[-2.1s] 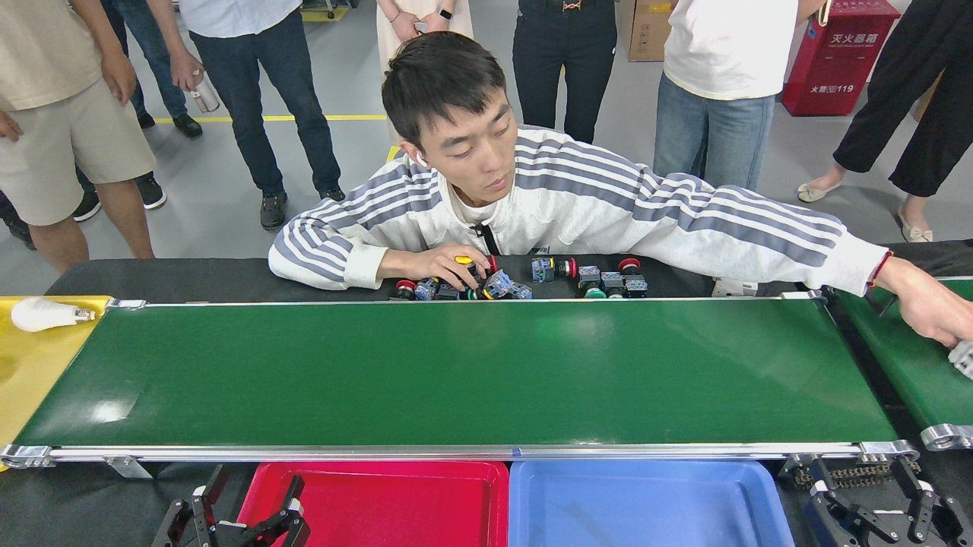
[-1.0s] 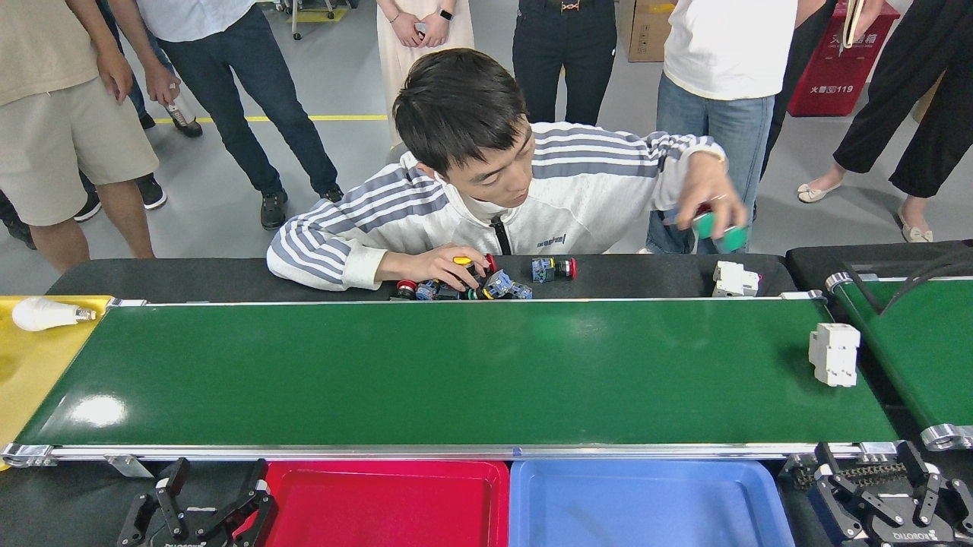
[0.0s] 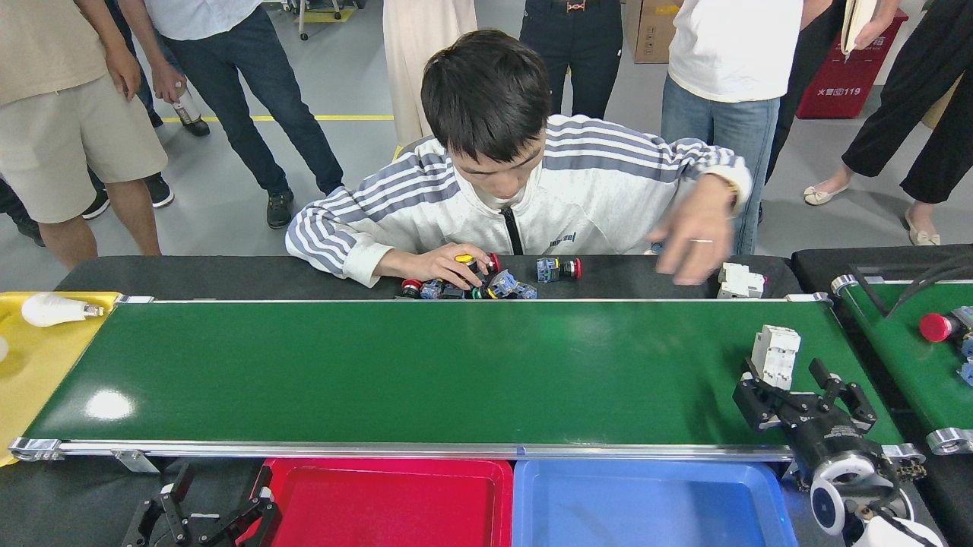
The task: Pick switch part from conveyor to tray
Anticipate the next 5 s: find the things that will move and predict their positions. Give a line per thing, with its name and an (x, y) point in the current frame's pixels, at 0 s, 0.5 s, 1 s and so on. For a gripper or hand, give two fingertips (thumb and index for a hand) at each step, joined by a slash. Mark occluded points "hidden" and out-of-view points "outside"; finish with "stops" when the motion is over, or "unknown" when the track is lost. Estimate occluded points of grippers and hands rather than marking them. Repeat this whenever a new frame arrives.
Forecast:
white circuit breaker: (775, 357) (749, 353) (715, 402) (649, 508) (631, 531) (635, 531) (639, 531) (643, 532) hidden hidden (637, 532)
white circuit breaker with red tab: (739, 281) (739, 281) (733, 279) (727, 278) (731, 279) (738, 281) (743, 283) (749, 286) (748, 286) (763, 272) (806, 232)
green push-button switch: (971, 365) (938, 369) (873, 362) (787, 354) (746, 358) (716, 360) (688, 360) (619, 386) (471, 455) (395, 486) (341, 491)
green push-button switch: (971, 342) (943, 342) (902, 355) (847, 375) (818, 378) (788, 382) (764, 383) (744, 384) (706, 384) (670, 383) (632, 381)
red push-button switch: (950, 324) (906, 324) (873, 325) (835, 328) (808, 333) (781, 338) (755, 339) (731, 340) (693, 340) (660, 338) (624, 338)
red push-button switch: (558, 269) (526, 273) (673, 272) (957, 295) (960, 353) (906, 371) (837, 389) (805, 394) (764, 395) (728, 394) (688, 391)
red push-button switch: (520, 290) (520, 289) (677, 286) (964, 281) hidden (955, 347) (912, 369) (856, 402) (810, 404) (773, 402) (733, 400)
green push-button switch: (494, 286) (493, 286) (488, 287) (489, 286) (491, 287) (494, 286) (516, 285) (544, 283) hidden (919, 365) (839, 380)
green push-button switch: (474, 292) (473, 290) (469, 290) (468, 290) (472, 290) (483, 288) (515, 285) (559, 280) hidden hidden (930, 357)
human hand on the left: (458, 273)/(491, 267) (456, 272)/(488, 265) (450, 272)/(482, 265) (444, 273)/(477, 266) (444, 271)/(476, 265) (442, 268)/(472, 261) (447, 268)/(479, 261) (454, 268)/(486, 262) (453, 269)/(485, 264) stops
human hand on the right: (652, 239)/(664, 272) (526, 266)/(520, 289) (662, 275)/(677, 282) (945, 287)/(971, 265) (781, 290)/(792, 285) (478, 275)/(473, 295) (496, 279)/(505, 296) (664, 298)/(682, 309) (906, 308)/(923, 315) (770, 239)/(810, 256) (799, 232)/(837, 244)
robot's left gripper: (195, 468)/(266, 471) (206, 468)/(276, 473) (202, 470)/(273, 474) (199, 471)/(270, 474) (201, 470)/(272, 473) (205, 467)/(275, 471) (208, 455)/(277, 459) stops
robot's right gripper: (814, 368)/(749, 367) (750, 344)/(749, 344) (717, 377)/(715, 377) (717, 442)/(657, 465) (789, 450)/(719, 443) (755, 386)/(690, 388) (707, 359)/(670, 362) (655, 354)/(654, 354) (495, 439)/(455, 502) (689, 440)/(626, 455) (788, 453)/(716, 450)

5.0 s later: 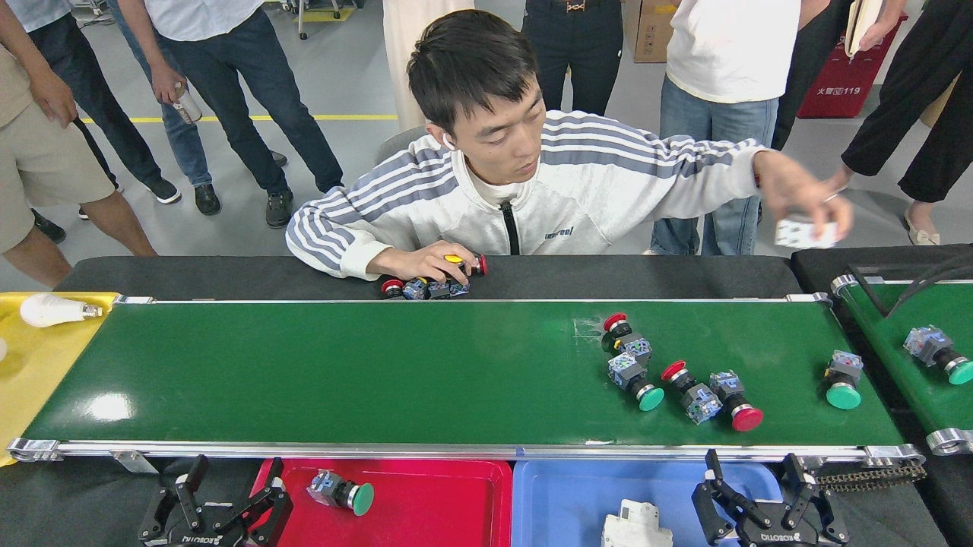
white circuit breaker: (637, 532) (639, 532) (643, 534) (646, 535) hidden hidden (632, 529) (637, 531) (647, 536) (654, 541) (657, 538)
white circuit breaker with red tab: (806, 232) hidden (963, 361) (933, 367) (884, 379) (853, 387) (799, 376) (773, 379) (753, 385) (732, 389) (697, 388)
green push-button switch: (341, 491) (343, 490) (350, 488) (352, 486) (351, 486) (349, 487) (335, 492) hidden hidden (362, 479) (362, 479)
green push-button switch: (635, 381) (604, 381) (574, 381) (545, 380) (511, 378) (475, 377) (427, 379) (403, 377) (398, 390) (425, 481) (420, 487)
red push-button switch: (626, 337) (598, 339) (570, 339) (545, 339) (513, 337) (480, 338) (434, 339) (411, 336) (399, 330) (382, 328) (352, 327)
red push-button switch: (692, 391) (655, 393) (611, 395) (577, 399) (475, 454) (407, 544) hidden (403, 544) (411, 542) hidden (411, 542)
red push-button switch: (736, 400) (697, 400) (642, 394) (607, 402) (521, 435) hidden hidden hidden hidden hidden hidden
green push-button switch: (842, 380) (812, 383) (784, 386) (755, 387) (720, 386) (683, 385) (633, 378) (608, 374) (595, 354) (573, 355) (540, 354)
green push-button switch: (938, 354) (865, 378) (833, 391) (805, 393) (769, 392) (732, 391) (681, 383) (654, 384) (638, 384) (614, 403) (461, 524)
red push-button switch: (468, 267) (473, 267) (488, 268) (489, 284) (520, 276) (652, 249) (953, 319) (930, 372) (858, 404) (814, 413) (778, 413)
yellow push-button switch: (456, 275) (462, 273) (479, 266) (476, 285) (536, 275) (677, 245) (968, 327) (961, 337) (933, 356) (882, 388) (830, 392)
red push-button switch with yellow collar: (403, 287) (406, 287) (414, 286) (418, 286) (417, 285) (416, 285) (397, 289) (407, 288) (422, 285) (501, 291) (930, 339)
red push-button switch: (415, 292) (418, 291) (426, 289) (430, 289) (427, 288) (425, 288) (406, 290) (418, 289) (433, 286) (455, 285) (477, 281)
green push-button switch: (435, 286) (439, 285) (445, 281) (444, 281) (438, 279) (438, 279) (420, 283) (430, 282) (445, 279) (467, 278) (491, 279)
human hand on the left: (444, 272)/(477, 266) (450, 269)/(483, 262) (460, 253)/(489, 239) (413, 232)/(425, 220) (428, 257)/(449, 250) (430, 266)/(453, 262) (409, 275)/(431, 277) (414, 275)/(437, 279) (411, 269)/(431, 273) (426, 274)/(439, 284) (430, 245)/(439, 243)
human hand on the right: (777, 222)/(819, 236) (894, 296)/(893, 294) (544, 244)/(519, 254) (467, 271)/(448, 291) (502, 275)/(519, 288) (634, 242)/(667, 258) (930, 304)/(968, 316) (966, 261)/(971, 262) (903, 272)/(907, 261) (496, 248)/(482, 244) (469, 272)/(492, 292)
robot's left gripper: (210, 458)/(279, 462) (212, 455)/(281, 459) (220, 451)/(288, 456) (227, 449)/(295, 455) (229, 440)/(297, 446) (345, 414)/(407, 430) (410, 398)/(470, 414) (378, 370)/(426, 376) (408, 380)/(411, 380) (400, 461)/(449, 508) (226, 448)/(292, 449)
robot's right gripper: (789, 459)/(716, 455) (745, 415)/(682, 428) (641, 389)/(597, 404) (605, 392)/(604, 392) (472, 447)/(435, 510) (585, 419)/(531, 452) (779, 437)/(710, 428) (674, 395)/(611, 398) (653, 376)/(639, 377) (607, 387)/(606, 387) (494, 443)/(448, 499)

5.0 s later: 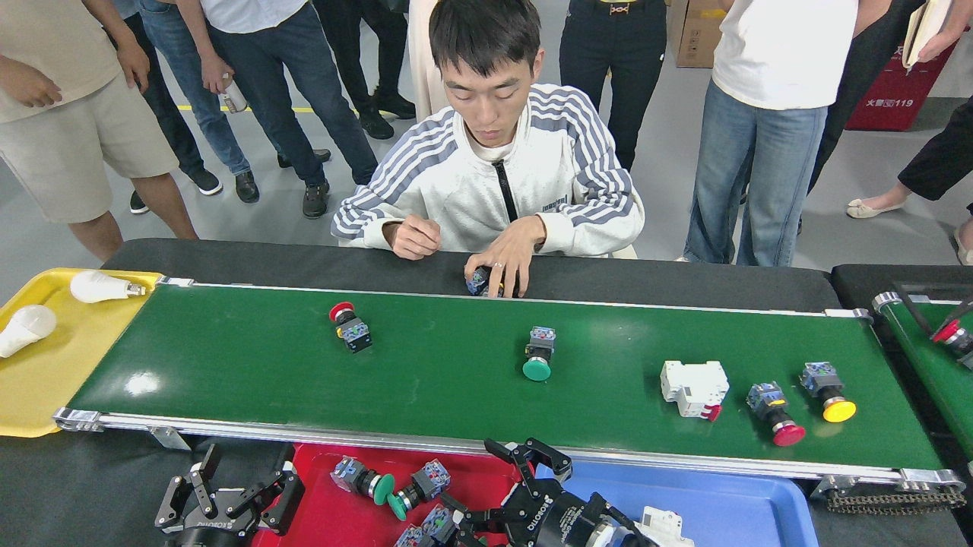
white circuit breaker: (657, 538) (625, 527) (622, 527) (610, 526) hidden (663, 540) (668, 542) (647, 522) (600, 520) (601, 519) (623, 524)
white circuit breaker with red tab: (695, 387) (613, 374) (580, 373) (533, 370) (510, 367) (529, 363) (503, 361) (537, 426) (668, 473) (687, 489) (699, 495)
green push-button switch: (362, 479) (327, 497) (324, 497) (312, 501) (327, 494) (379, 474) (382, 470) (357, 480) (298, 512) (298, 511) (322, 498)
green push-button switch: (420, 488) (385, 500) (383, 500) (371, 502) (386, 496) (433, 480) (428, 482) (414, 490) (359, 511) (359, 510) (381, 501)
red push-button switch: (350, 327) (269, 342) (239, 344) (197, 353) (229, 372) (382, 438) (449, 480) (452, 497) (400, 512) (400, 511) (422, 505)
red push-button switch: (411, 542) (389, 545) (387, 545) (380, 545) (389, 543) (424, 536) (429, 537) (412, 542) hidden hidden hidden
green push-button switch: (538, 354) (463, 354) (431, 355) (387, 357) (370, 354) (402, 339) (379, 335) (316, 344) (200, 379) (172, 385) (266, 443)
green push-button switch: (452, 532) (423, 539) (421, 538) (410, 539) (424, 534) (465, 526) (470, 528) (449, 534) (395, 544) (395, 544) (416, 540)
red push-button switch: (775, 413) (691, 392) (657, 389) (606, 378) (581, 360) (607, 355) (581, 354) (521, 348) (418, 353) (384, 355) (378, 353)
yellow push-button switch: (827, 392) (740, 368) (705, 366) (657, 360) (638, 365) (669, 383) (640, 384) (579, 376) (476, 373) (442, 377) (432, 375)
red push-button switch with yellow collar: (958, 342) (887, 328) (811, 353) (747, 350) (730, 359) (770, 388) (742, 390) (676, 377) (568, 360) (535, 362) (527, 366)
red push-button switch: (479, 281) (731, 229) (944, 309) (885, 316) (849, 334) (861, 394) (834, 397) (765, 378) (649, 350) (616, 352) (609, 360)
green push-button switch: (493, 280) (753, 226) (963, 311) (933, 310) (910, 323) (960, 371) (885, 410) (816, 390) (696, 353) (662, 356) (658, 367)
human hand on the left: (430, 243)/(439, 240) (379, 257)/(391, 256) (375, 266)/(384, 270) (382, 271)/(393, 274) (441, 266)/(451, 271) (513, 263)/(520, 269) (518, 264)/(527, 272) (487, 264)/(497, 271) (407, 273)/(418, 279) (410, 269)/(420, 273) (440, 264)/(450, 269)
human hand on the right: (467, 273)/(493, 295) (707, 245)/(738, 241) (890, 299)/(908, 288) (642, 229)/(662, 239) (433, 230)/(430, 240) (516, 221)/(511, 230) (520, 229)/(515, 240) (488, 230)/(482, 241) (407, 237)/(400, 248) (420, 240)/(414, 251) outside
robot's left gripper: (225, 448)/(291, 448) (248, 377)/(310, 380) (209, 346)/(268, 338) (164, 363)/(198, 354) (228, 332)/(232, 332) (369, 426)/(409, 469) (323, 402)/(376, 430) (253, 392)/(313, 407) (152, 390)/(215, 392) (171, 371)/(182, 369) (280, 453)/(309, 473)
robot's right gripper: (495, 443)/(448, 498) (727, 447)/(660, 449) (622, 402)/(558, 412) (564, 363)/(506, 379) (543, 366)/(486, 385) (553, 351)/(510, 365) (507, 355)/(506, 355) (542, 426)/(541, 427) (707, 468)/(642, 493) (707, 440)/(642, 451) (710, 412)/(645, 418)

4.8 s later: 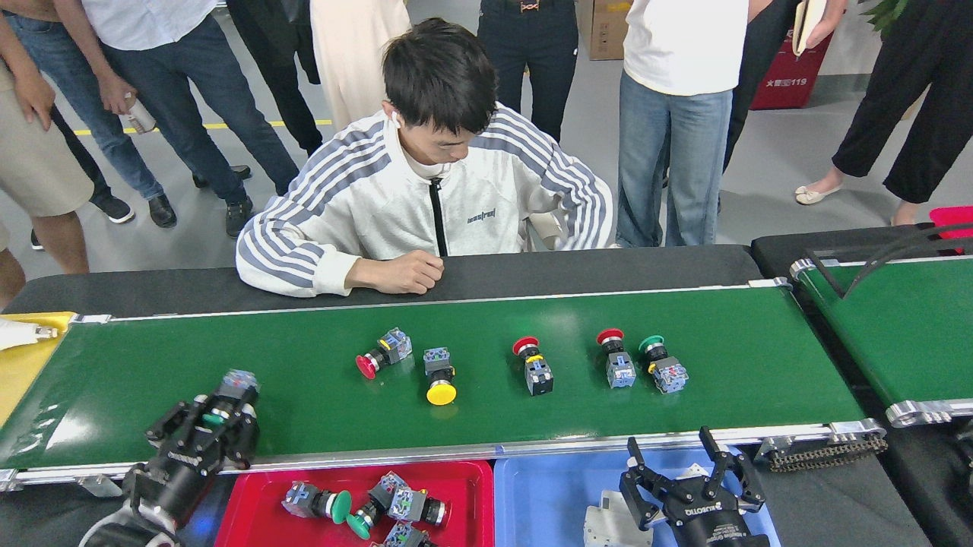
white circuit breaker: (619, 523) (630, 527) (634, 527) (617, 524) (611, 520) (613, 521) (613, 521) (613, 521) (607, 520) stops
green push-button switch: (316, 501) (332, 493) (336, 491) (318, 499) (310, 501) (312, 503) (300, 510) (282, 514) (272, 519) stops
green push-button switch: (377, 503) (390, 497) (395, 494) (379, 499) (370, 501) (371, 503) (374, 507) (375, 513) (369, 516) stops
red push-button switch: (418, 506) (431, 503) (436, 500) (418, 504) (412, 506) (415, 507) (411, 513) (407, 515) (400, 516) stops
green push-button switch: (230, 400) (336, 528) (354, 543) (342, 545) (336, 545) hidden hidden hidden hidden hidden hidden
green push-button switch: (411, 541) (426, 539) (433, 537) (414, 541) (406, 541) (409, 542) (406, 543) (405, 544) (397, 544) (390, 545) (389, 545)
red push-button switch: (383, 354) (369, 350) (342, 348) (288, 356) (254, 360) (285, 413) (342, 477) (334, 506) (324, 513) (319, 516) (316, 517)
yellow push-button switch: (438, 375) (422, 374) (393, 372) (338, 379) (300, 384) (332, 431) (397, 485) (405, 478) (399, 480) (392, 481) (391, 482)
red push-button switch with yellow collar: (532, 365) (516, 368) (487, 366) (432, 369) (394, 372) (363, 374) (325, 379) (291, 381) (246, 388) (200, 394) (165, 398)
red push-button switch: (614, 359) (600, 363) (570, 363) (516, 363) (477, 365) (446, 366) (409, 370) (376, 372) (333, 378) (288, 385) (254, 390)
green push-button switch: (663, 365) (647, 370) (616, 372) (497, 394) (429, 527) (440, 545) (444, 526) (443, 526) (435, 527) stops
human hand on the left: (433, 266)/(442, 270) (453, 262)/(464, 268) (459, 260)/(469, 266) (436, 263)/(446, 269) (426, 263)/(437, 269) (427, 263)/(438, 269) (425, 263)/(436, 269) (424, 263)/(435, 269) (414, 264)/(425, 270) (407, 266)/(416, 272) (403, 266)/(414, 272)
robot's left gripper: (235, 386)/(246, 389) (324, 501)/(373, 542) (229, 378)/(286, 399) (248, 359)/(299, 373) (257, 353)/(271, 354) (295, 408)/(302, 412) (316, 480)/(370, 510) (182, 479)/(251, 475) (168, 434)/(236, 427) (149, 420)/(215, 413) (181, 390)/(189, 388)
robot's right gripper: (700, 431)/(635, 441) (691, 370)/(631, 380) (616, 380)/(614, 381) (538, 387)/(537, 387) (431, 456)/(402, 529) (785, 356)/(718, 353) (855, 361)/(780, 354) (841, 370)/(768, 366) (822, 368)/(752, 368) (795, 410)/(728, 419) (792, 410)/(725, 420)

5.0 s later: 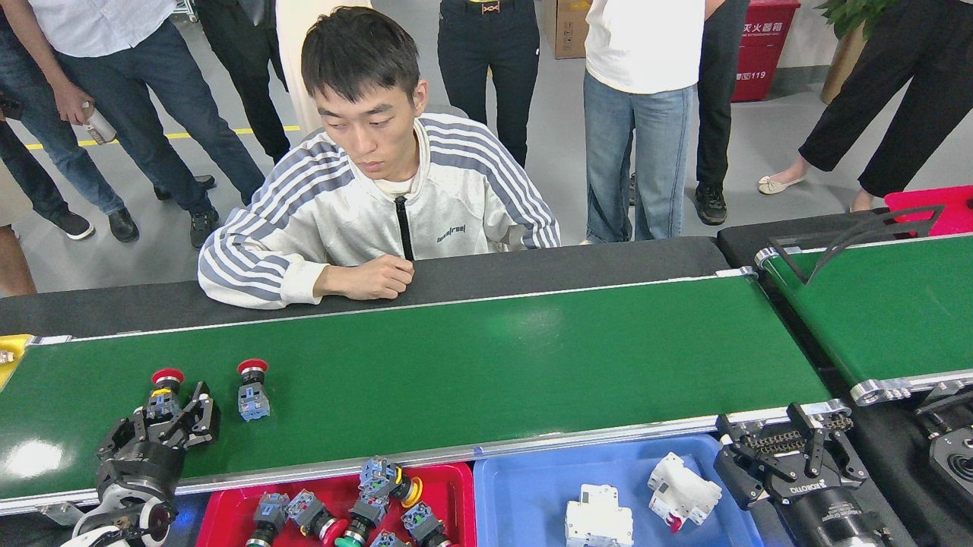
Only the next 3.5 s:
red push-button switch with yellow collar: (163, 398) (243, 443) (301, 530) (302, 543) (299, 545) stops
red push-button switch: (252, 391) (220, 396) (189, 403) (152, 407) (108, 411) (85, 407) (181, 441) (288, 507)
robot's left gripper: (181, 389)/(186, 388) (253, 470)/(275, 481) (245, 509)/(303, 532) (136, 471)/(206, 461) (73, 422)/(145, 404) (85, 396)/(110, 388) (169, 421)/(173, 421) (268, 522)/outside
robot's right gripper: (792, 410)/(725, 420) (791, 411)/(724, 421) (792, 415)/(725, 424) (791, 415)/(725, 425) (782, 416)/(716, 427) stops

